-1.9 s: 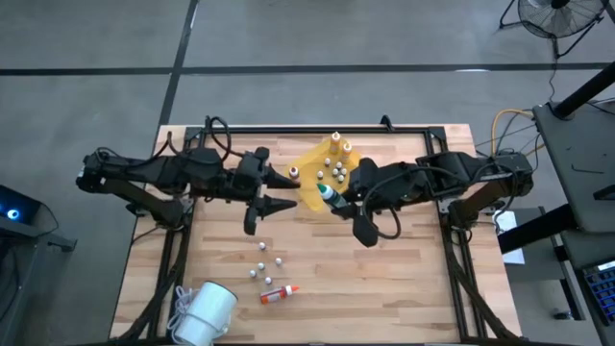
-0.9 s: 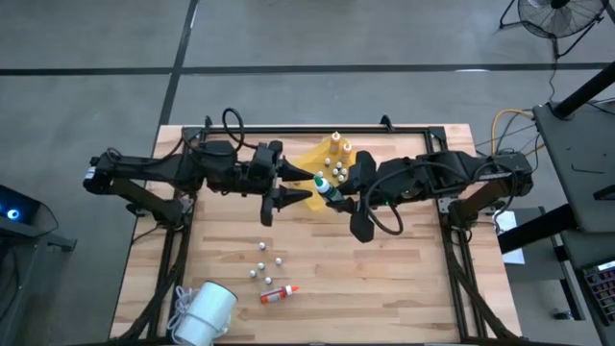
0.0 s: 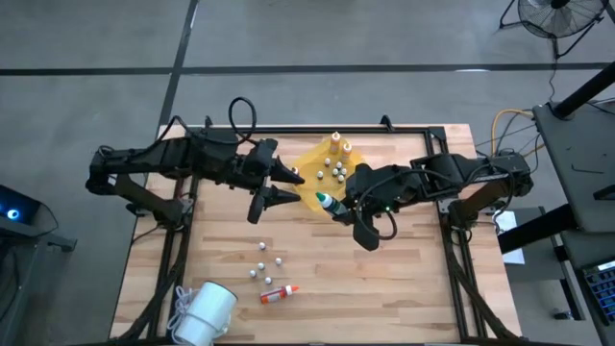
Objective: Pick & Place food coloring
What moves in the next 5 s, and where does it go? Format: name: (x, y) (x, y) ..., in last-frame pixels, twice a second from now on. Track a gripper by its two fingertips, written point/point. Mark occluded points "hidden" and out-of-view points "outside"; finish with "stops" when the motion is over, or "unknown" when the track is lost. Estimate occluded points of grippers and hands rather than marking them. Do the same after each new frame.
green food coloring bottle: (332, 205) (336, 208) (339, 212) (341, 214) (341, 214) (341, 214) (340, 214) (335, 212) (326, 191) (320, 178) (317, 178)
robot's left gripper: (303, 180)/(302, 194) (312, 185)/(311, 199) (322, 196)/(321, 209) (331, 201)/(329, 214) (337, 203)/(335, 216) (339, 205)/(338, 215) (338, 206)/(337, 213) (331, 206)/(331, 212) (320, 180)/(320, 186) (314, 163)/(315, 168) (315, 168)/(316, 174)
robot's right gripper: (333, 218)/(334, 210) (339, 220)/(340, 213) (344, 223)/(344, 216) (344, 226)/(345, 219) (344, 226)/(345, 219) (344, 226)/(344, 219) (344, 226)/(344, 219) (346, 226)/(346, 214) (358, 216)/(358, 202) (366, 203)/(367, 191) (367, 204)/(368, 195)

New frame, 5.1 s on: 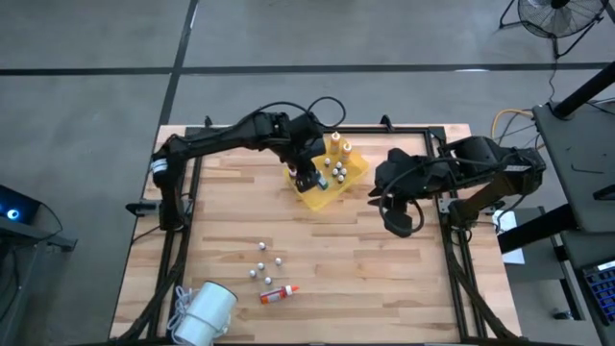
green food coloring bottle: (317, 179) (309, 177) (304, 179) (302, 184) (302, 185) (302, 185) (302, 185) hidden hidden (302, 185) (302, 185)
robot's left gripper: (314, 168)/(316, 173) (311, 172)/(312, 177) (306, 173)/(307, 178) (304, 177)/(305, 182) (304, 177)/(306, 185) (306, 174)/(309, 186) (313, 164)/(316, 177) (313, 182)/(316, 196) (313, 207)/(314, 223) (306, 222)/(308, 236) (276, 244)/(277, 258)
robot's right gripper: (368, 203)/(369, 197) (373, 201)/(373, 201) (373, 204)/(373, 204) (372, 204)/(372, 204) (372, 204)/(372, 204) (372, 204)/(372, 204) (372, 204)/(372, 204) (372, 204)/(372, 204) (371, 204)/(371, 204) (365, 207)/(365, 207) (360, 216)/(360, 216)

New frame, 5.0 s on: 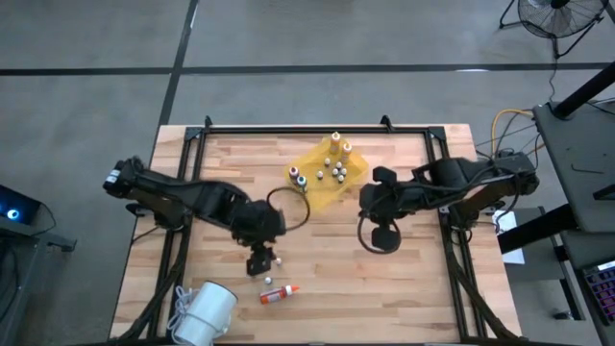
robot's left gripper: (276, 244)/(277, 258) (269, 267)/(270, 281) (272, 288)/(275, 302) (275, 293)/(279, 306) (277, 290)/(281, 304) (273, 287)/(279, 305) (272, 290)/(277, 307) (268, 293)/(274, 311) (267, 292)/(272, 310) (265, 297)/(270, 315) (272, 298)/(276, 316)

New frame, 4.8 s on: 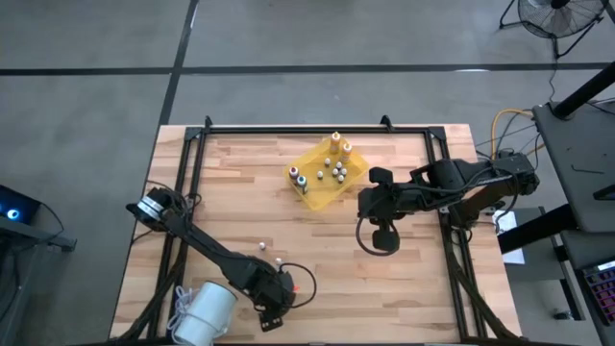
red-orange food coloring bottle: (278, 294) (278, 293) (278, 293) (278, 293) hidden hidden hidden (301, 259) (307, 229) (317, 205) (325, 190)
robot's left gripper: (271, 299)/(275, 317) (273, 297)/(278, 314) (272, 293)/(277, 311) (273, 291)/(277, 309) (272, 290)/(276, 307) (272, 298)/(274, 305) (274, 300)/(276, 307) (286, 272)/(288, 280) (297, 229)/(299, 237) (311, 201)/(313, 210) (318, 189)/(319, 198)
robot's right gripper: (359, 216)/(359, 216) (359, 216)/(359, 216) (359, 216)/(359, 216) (358, 216)/(358, 216) (358, 216)/(358, 216) (358, 216)/(358, 216) (358, 216)/(358, 216) (359, 216)/(359, 216) (358, 208)/(358, 208) (364, 191)/(363, 184) (360, 190)/(359, 169)

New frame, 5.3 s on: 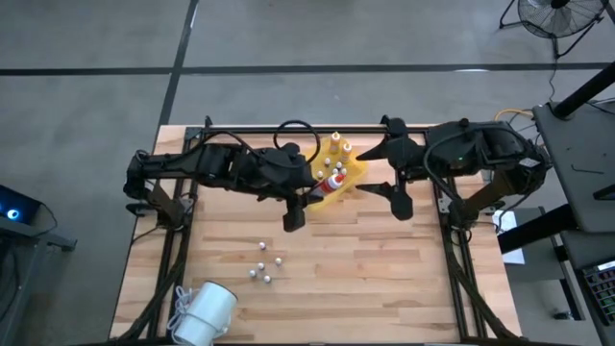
red-orange food coloring bottle: (328, 185) (331, 181) (331, 183) (331, 183) (331, 183) (331, 184) (332, 186) (332, 179) (323, 165) (318, 156) hidden
robot's left gripper: (322, 186)/(323, 195) (326, 181)/(327, 191) (326, 183)/(327, 192) (326, 183)/(327, 192) (326, 183)/(327, 192) (326, 183)/(327, 193) (315, 174)/(320, 196) (291, 154)/(299, 176) (285, 150)/(293, 173) (279, 146)/(286, 169) (271, 133)/(281, 155)
robot's right gripper: (356, 186)/(357, 161) (342, 194)/(342, 167) (337, 190)/(337, 165) (336, 189)/(336, 168) (336, 185)/(336, 174) (337, 185)/(337, 176) (339, 186)/(339, 177) (338, 177)/(338, 169) (325, 159)/(327, 153) (317, 153)/(320, 147) (319, 147)/(321, 142)

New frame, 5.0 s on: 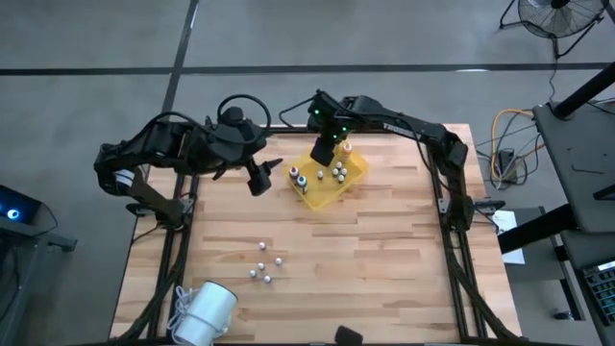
robot's left gripper: (271, 133)/(281, 155) (269, 130)/(281, 151) (268, 130)/(280, 150) (268, 129)/(280, 150) (268, 129)/(280, 150) (268, 129)/(280, 150) (268, 129)/(280, 149) (264, 129)/(276, 149) (266, 141)/(273, 155) (269, 155)/(272, 160) (271, 158)/(271, 159)
robot's right gripper: (319, 147)/(321, 142) (313, 149)/(316, 144) (311, 150)/(313, 146) (312, 154)/(315, 150) (313, 152)/(316, 147) (313, 155)/(317, 147) (314, 147)/(318, 138) (311, 153)/(314, 143) (331, 162)/(332, 157) (347, 164)/(347, 164) (342, 169)/(342, 169)

